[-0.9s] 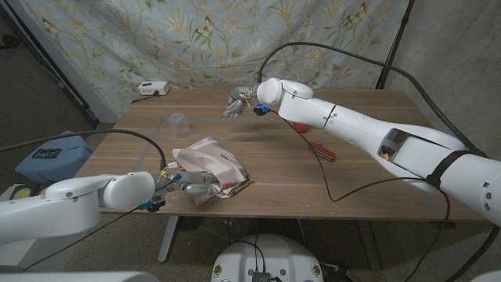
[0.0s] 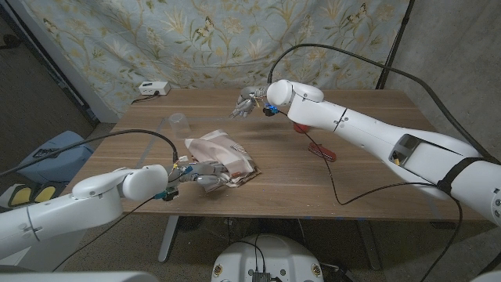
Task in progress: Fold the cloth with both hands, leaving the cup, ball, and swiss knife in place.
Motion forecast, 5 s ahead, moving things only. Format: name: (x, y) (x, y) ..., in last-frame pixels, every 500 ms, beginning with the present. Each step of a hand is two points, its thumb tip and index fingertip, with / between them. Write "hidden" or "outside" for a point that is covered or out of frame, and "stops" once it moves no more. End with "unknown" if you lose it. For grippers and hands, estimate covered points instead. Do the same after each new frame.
pale pink patterned cloth: (222, 159) (228, 158) (230, 157) (230, 157) (230, 157) (231, 157) stops
left robot hand: (225, 181)/(227, 170) (231, 178)/(233, 167) (232, 177)/(234, 167) stops
right robot hand: (234, 115)/(231, 118) (237, 118)/(233, 120) (237, 123)/(232, 127) (236, 130)/(232, 133) (231, 140)/(231, 142) (229, 144)/(231, 146) (229, 149)/(232, 150) (230, 150)/(233, 152) (231, 148)/(234, 148) (233, 143)/(236, 143) (239, 146)/(242, 145)

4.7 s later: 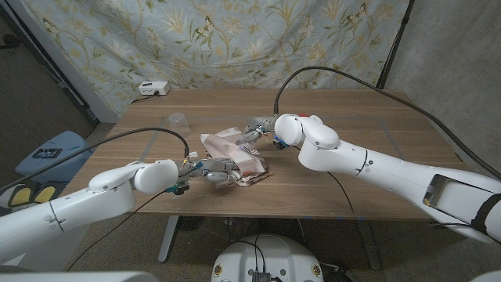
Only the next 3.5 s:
right robot hand: (236, 143)/(240, 142) (241, 148)/(244, 147) (246, 153)/(249, 153) (247, 158)/(250, 157) (247, 162)/(251, 159) (248, 161)/(252, 159) (249, 158)/(253, 158) (249, 154)/(254, 155)

